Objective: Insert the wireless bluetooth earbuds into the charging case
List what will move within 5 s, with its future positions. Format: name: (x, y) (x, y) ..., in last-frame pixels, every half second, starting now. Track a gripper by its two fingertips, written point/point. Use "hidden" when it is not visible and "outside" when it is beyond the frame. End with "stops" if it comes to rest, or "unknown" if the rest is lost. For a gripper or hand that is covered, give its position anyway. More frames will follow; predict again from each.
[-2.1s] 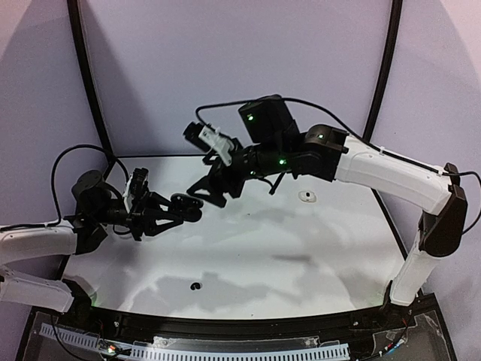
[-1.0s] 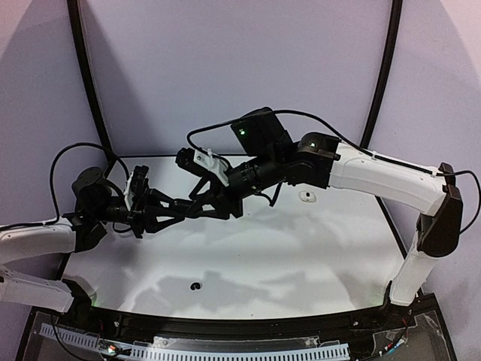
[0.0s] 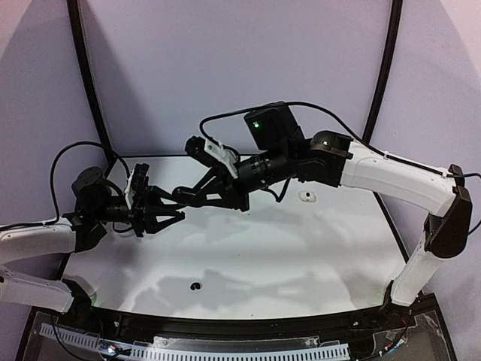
left gripper: (185, 215)/(182, 202) (184, 210)/(180, 197) (184, 206)/(180, 195) (183, 203)/(179, 192) (182, 200)/(178, 188) (182, 202)/(179, 191) (183, 208)/(181, 196) stops
right gripper: (187, 202)/(190, 192) (186, 202)/(189, 192) (185, 203)/(188, 192) (184, 200)/(187, 190) (183, 198)/(186, 186) (184, 201)/(191, 184) (189, 197)/(197, 181) (193, 192)/(200, 177) (192, 188)/(198, 173) (188, 187)/(195, 172) (185, 189)/(190, 177)

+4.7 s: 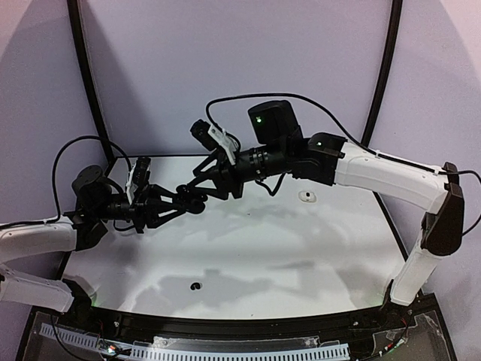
right gripper: (187, 187)/(193, 172) (184, 192)/(188, 180) (183, 191)/(187, 182) (181, 191)/(185, 183) (176, 192)/(181, 185) stops

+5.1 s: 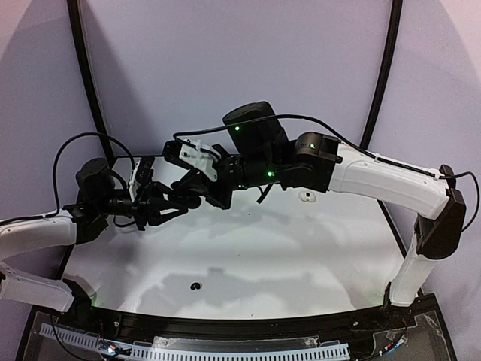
black charging case: (185, 195) (184, 198) (184, 200) (184, 201) (184, 200) (176, 188) (156, 170) stops
left gripper: (188, 210)/(180, 193) (187, 213)/(178, 196) (186, 215)/(178, 198) (187, 215)/(178, 199) (187, 214)/(178, 198) (180, 202)/(171, 188) (162, 184)/(153, 173) stops
right gripper: (177, 189)/(180, 181) (179, 193)/(183, 181) (181, 192)/(185, 179) (183, 187)/(188, 172) (188, 182)/(193, 167) (225, 177)/(225, 173) (196, 256)/(193, 252) (190, 273)/(187, 268) (194, 280)/(189, 275) (196, 285)/(191, 280) (197, 288)/(191, 284)

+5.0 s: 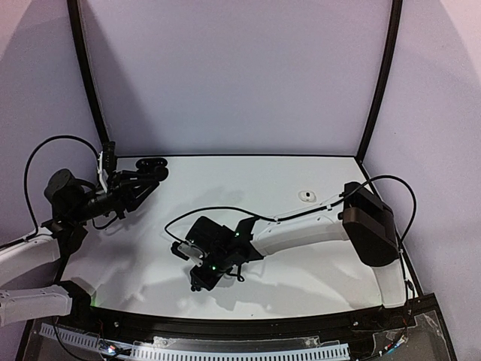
black charging case: (153, 170) (153, 170) (153, 171) (155, 172) (162, 185) (170, 195) (173, 198) (173, 199) (172, 198) (173, 196) (174, 194)
black earbud: (195, 287) (195, 290) (195, 293) (195, 276) (175, 196) (167, 172) (167, 185) (167, 191) hidden hidden hidden
left gripper: (159, 183)/(150, 173) (160, 184)/(151, 173) (160, 184)/(151, 174) (161, 186)/(152, 175) (167, 199)/(158, 186) (173, 210)/(164, 194) (176, 214)/(167, 197) (177, 214)/(167, 197) (177, 213)/(167, 197) (177, 210)/(167, 194) (177, 208)/(168, 192)
right gripper: (197, 287)/(191, 284) (197, 290)/(191, 286) (198, 293)/(192, 289) (198, 276)/(192, 273) (175, 195)/(173, 190) (165, 170)/(165, 165) (164, 185)/(164, 179) (164, 192)/(164, 186) (163, 194)/(163, 188) (160, 196)/(161, 185) (159, 187)/(162, 173)

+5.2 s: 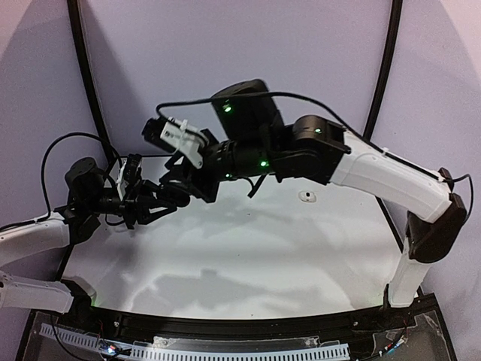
black charging case: (174, 194) (174, 194) (172, 193) (169, 182) (162, 175) (163, 175) (184, 171) (263, 173) (267, 184) (267, 193) (268, 196)
left gripper: (177, 208)/(168, 192) (177, 208)/(168, 192) (176, 205)/(167, 189) (172, 193)/(163, 181) (165, 187)/(156, 176) (166, 187)/(158, 175) (167, 189)/(170, 171) (171, 191)/(171, 172) (175, 194)/(173, 175) stops
right gripper: (159, 180)/(165, 165) (171, 166)/(179, 152) (179, 187)/(188, 171) (192, 191)/(205, 168) (164, 186)/(170, 172) (163, 179)/(167, 167) (181, 175)/(185, 165) (263, 174)/(264, 167) (268, 184)/(268, 179) (267, 192)/(267, 187) (276, 187)/(270, 184)

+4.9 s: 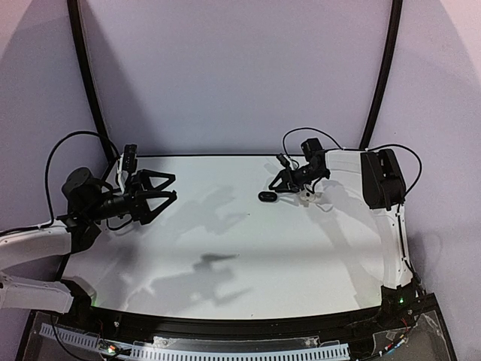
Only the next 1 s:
left gripper: (177, 196)/(175, 177) (177, 192)/(173, 175) (155, 187)/(157, 181)
right gripper: (274, 190)/(269, 187) (281, 179)/(275, 176) (330, 194)/(325, 192)

